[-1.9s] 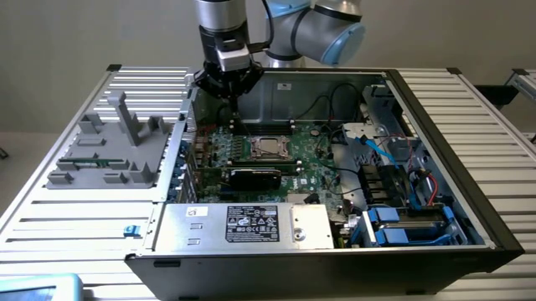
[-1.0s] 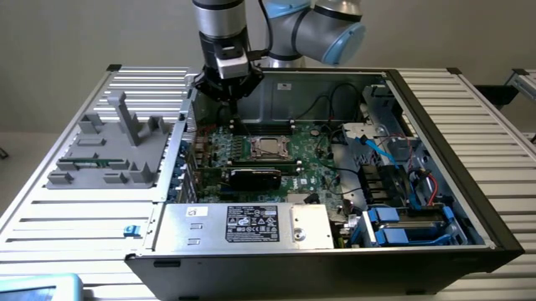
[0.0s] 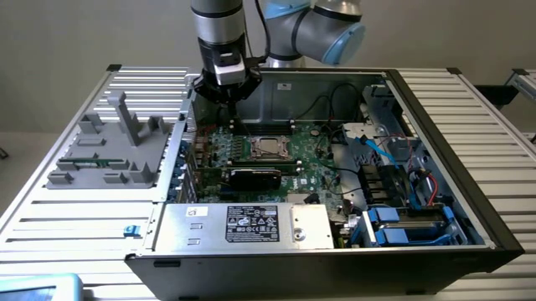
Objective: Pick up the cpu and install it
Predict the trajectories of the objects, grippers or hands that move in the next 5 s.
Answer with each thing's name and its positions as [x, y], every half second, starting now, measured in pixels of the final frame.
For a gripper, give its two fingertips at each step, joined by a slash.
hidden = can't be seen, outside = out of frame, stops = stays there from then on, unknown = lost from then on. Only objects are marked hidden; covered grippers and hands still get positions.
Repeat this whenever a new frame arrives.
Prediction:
thin metal CPU socket lever: [244, 126] [244, 126] [244, 126] [244, 126] [244, 126] [248, 126] [252, 125] [256, 126] [259, 127] stops
gripper: [232, 114]/[233, 114] [232, 117]/[233, 117] [232, 119]/[233, 119] [233, 119]/[233, 119] [234, 119]/[234, 119] [238, 119]/[239, 119] [243, 118]/[244, 118] [249, 117]/[250, 117] stops

